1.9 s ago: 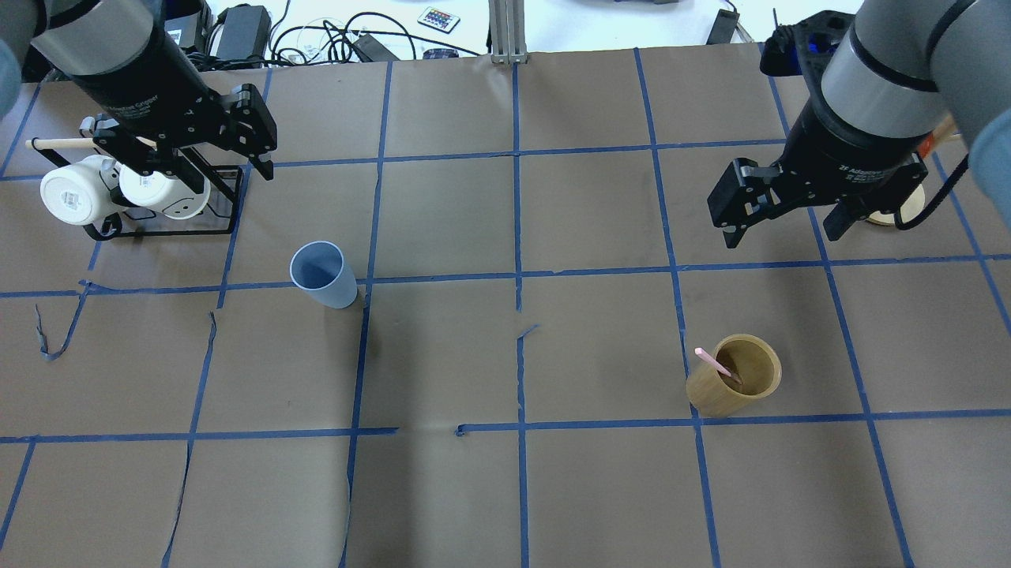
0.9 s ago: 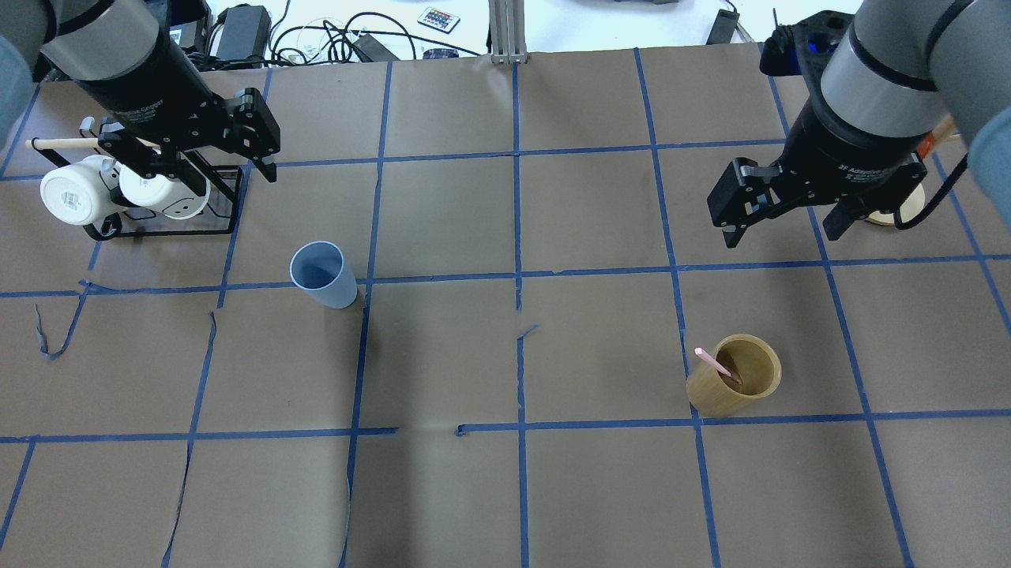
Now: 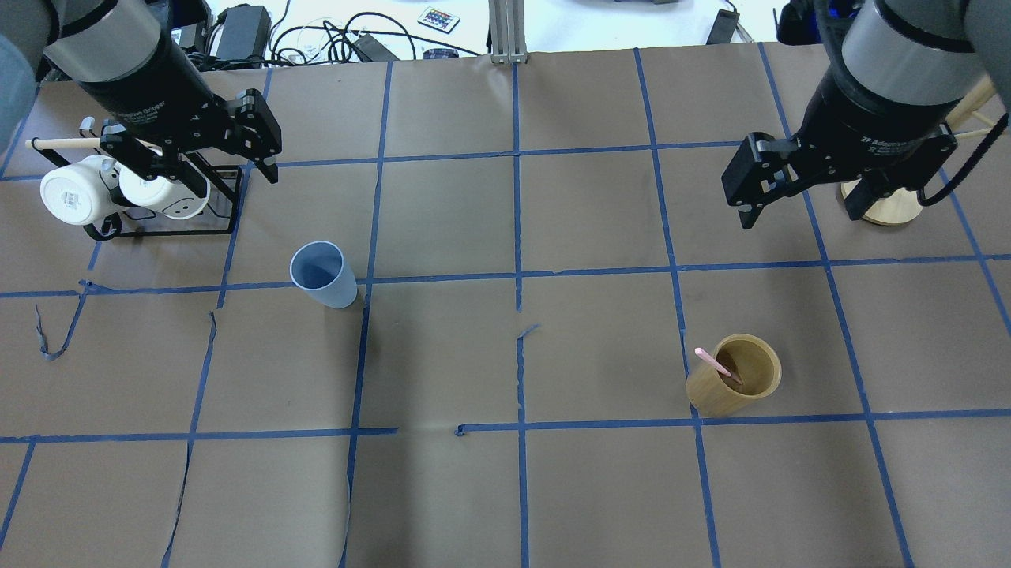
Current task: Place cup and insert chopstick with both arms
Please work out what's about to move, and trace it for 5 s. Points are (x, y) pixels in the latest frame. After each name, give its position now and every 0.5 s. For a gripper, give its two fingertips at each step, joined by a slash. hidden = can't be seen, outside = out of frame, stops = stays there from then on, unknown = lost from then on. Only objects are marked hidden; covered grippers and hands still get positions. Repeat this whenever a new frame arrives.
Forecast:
light blue cup: (324, 275) (324, 275) (324, 275) (324, 275) (324, 275) (324, 275) (325, 273) (330, 267) (357, 247) (412, 208) (464, 174)
robot's left gripper: (208, 191)/(273, 176) (210, 197)/(274, 183) (234, 226)/(291, 214) (252, 259)/(304, 249) (264, 272)/(311, 262) (276, 279)/(321, 269) (284, 287)/(326, 278) (299, 285)/(318, 281) (312, 259)/(315, 258) (367, 220)/(370, 219) (439, 185)/(442, 184)
robot's right gripper: (748, 219)/(846, 212) (750, 235)/(846, 230) (740, 244)/(830, 260) (731, 296)/(812, 328) (703, 312)/(770, 356) (689, 325)/(750, 370) (681, 335)/(728, 375) (687, 354)/(716, 378) (687, 360)/(714, 382) (691, 367)/(707, 380) (698, 361)/(706, 367)

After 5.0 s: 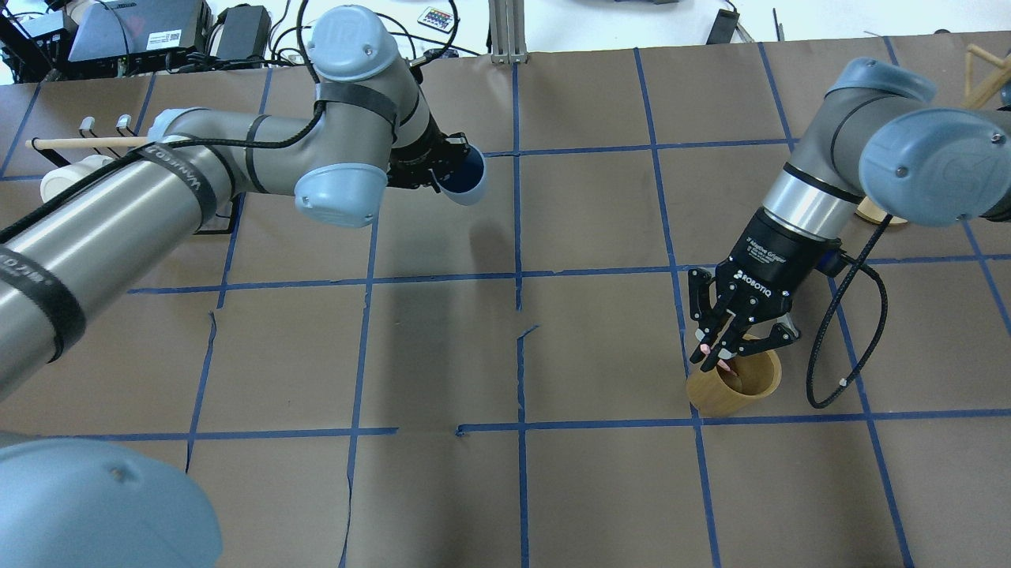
light blue cup: (461, 174) (489, 183) (517, 192) stops
pink chopstick: (725, 369) (726, 364) (727, 358) (736, 324) (736, 291) (685, 244) (628, 179) (572, 123) (535, 122) (521, 129) (520, 129)
robot's left gripper: (433, 185)/(435, 184) (477, 200)/(479, 199) (493, 205)/(495, 204) (488, 202)/(502, 196) (463, 186)/(514, 166) (388, 153)/(448, 137) (226, 142)/(298, 137) (184, 166)/(262, 162) (180, 173)/(260, 168) (183, 177)/(262, 173) (188, 179)/(266, 174)
robot's right gripper: (698, 362)/(705, 368) (703, 361)/(710, 366) (700, 350)/(707, 356) (713, 319)/(720, 325) (715, 286)/(723, 292) (668, 236)/(674, 244) (610, 160)/(614, 168) (562, 87)/(563, 95) (515, 85)/(516, 92) (511, 95)/(511, 102) (510, 93)/(511, 100)

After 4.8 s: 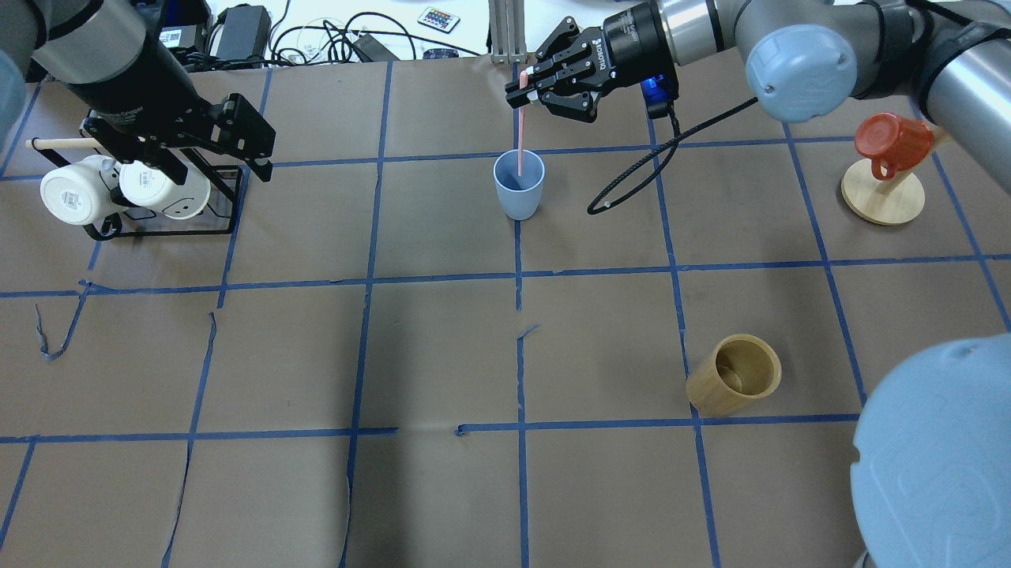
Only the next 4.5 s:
pink chopstick: (520, 129) (519, 141) (519, 170) (520, 188) stops
robot's right gripper: (510, 94)/(511, 101) (511, 94)/(512, 101) (519, 93)/(522, 118) (545, 77)/(554, 130) (574, 74)/(595, 132) (655, 135)/(719, 178) (728, 166)/(816, 173) (770, 202)/(866, 190) (757, 210)/(851, 200) (750, 208)/(843, 201)

